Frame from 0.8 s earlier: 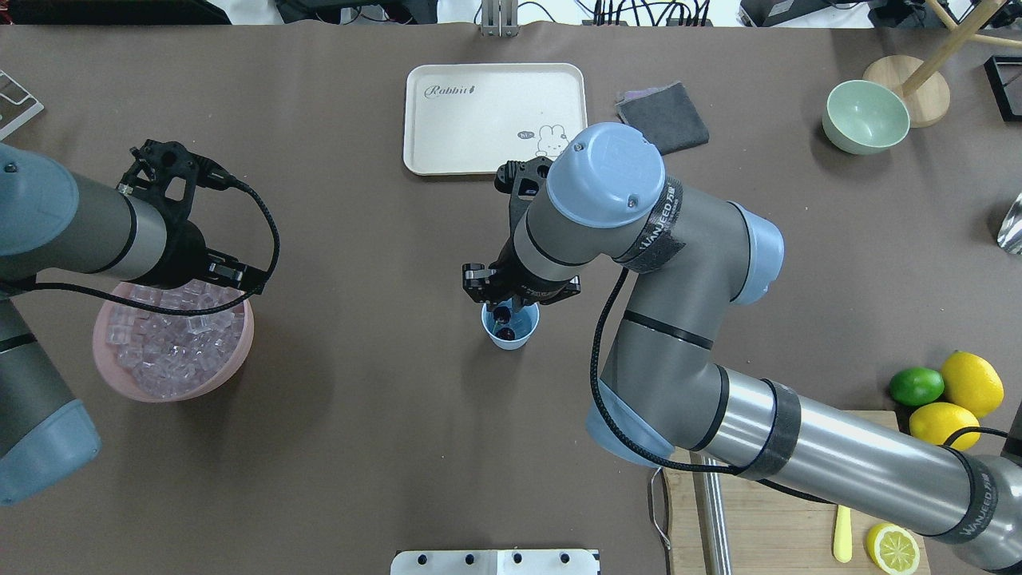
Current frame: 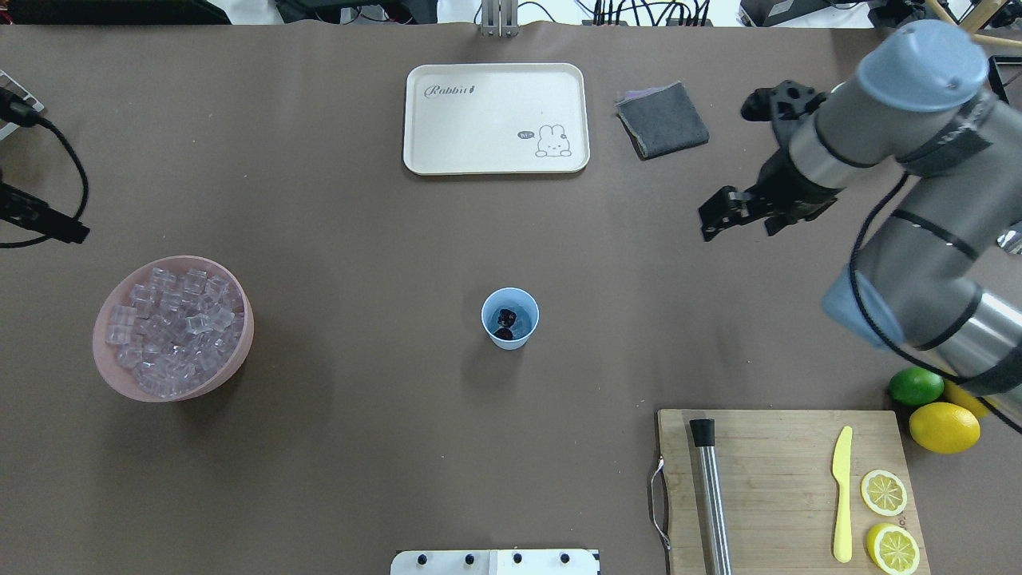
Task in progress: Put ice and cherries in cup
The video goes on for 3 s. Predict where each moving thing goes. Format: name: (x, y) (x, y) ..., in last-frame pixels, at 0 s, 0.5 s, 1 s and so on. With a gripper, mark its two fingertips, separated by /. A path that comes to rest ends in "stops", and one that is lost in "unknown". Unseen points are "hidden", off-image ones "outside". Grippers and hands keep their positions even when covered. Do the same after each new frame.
robot's left gripper: (33, 213)/(82, 237) outside outside outside outside outside outside
robot's right gripper: (710, 236)/(769, 231) (979, 245)/outside outside outside outside stops

